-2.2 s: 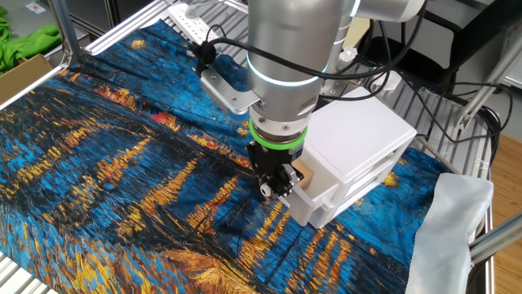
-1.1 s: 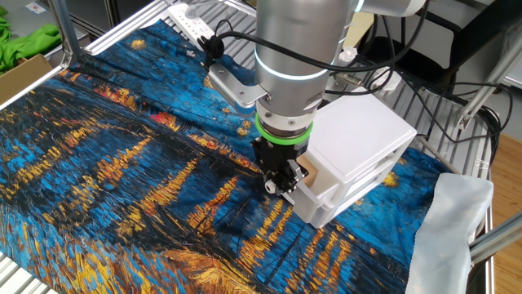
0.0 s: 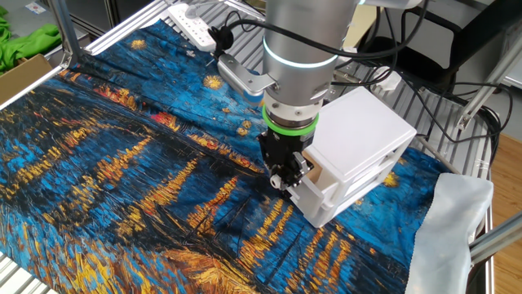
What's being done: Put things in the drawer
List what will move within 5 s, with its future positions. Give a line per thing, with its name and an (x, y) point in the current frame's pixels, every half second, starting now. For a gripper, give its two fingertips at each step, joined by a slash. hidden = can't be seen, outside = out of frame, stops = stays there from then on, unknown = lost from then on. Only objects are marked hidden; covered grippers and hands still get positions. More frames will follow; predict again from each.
white plastic drawer with white knob: (323, 162) (325, 159) (327, 158) (329, 156) stops
gripper: (285, 184)/(277, 176) (287, 182)/(279, 174) (288, 180)/(281, 172) (290, 178)/(282, 170) (291, 176)/(283, 168) stops

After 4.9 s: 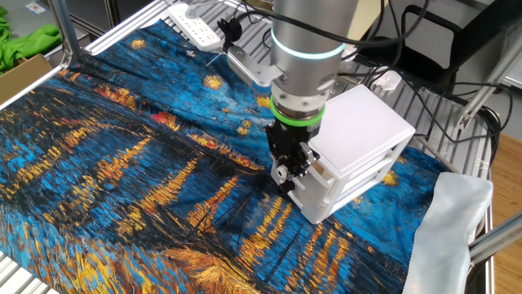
white plastic drawer with white knob: (330, 153) (330, 153) (330, 153) (334, 149) (335, 149) (340, 142) (343, 139) stops
gripper: (291, 174)/(283, 167) (291, 175)/(283, 167) (291, 174)/(283, 166) (295, 171)/(288, 163) (297, 170)/(290, 162) (301, 164)/(293, 156) (303, 160)/(296, 153) (304, 161)/(296, 153) (306, 164)/(294, 153) (304, 172)/(280, 152) (286, 179)/(249, 154)

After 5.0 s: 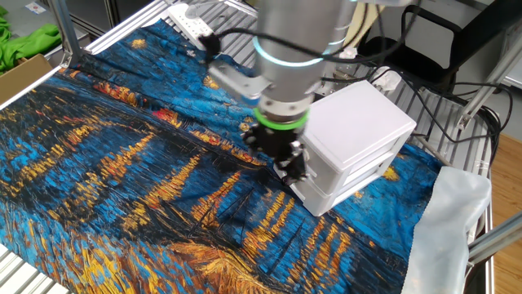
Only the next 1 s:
gripper: (286, 179)/(249, 154) (261, 176)/(229, 159) (244, 171)/(210, 157)

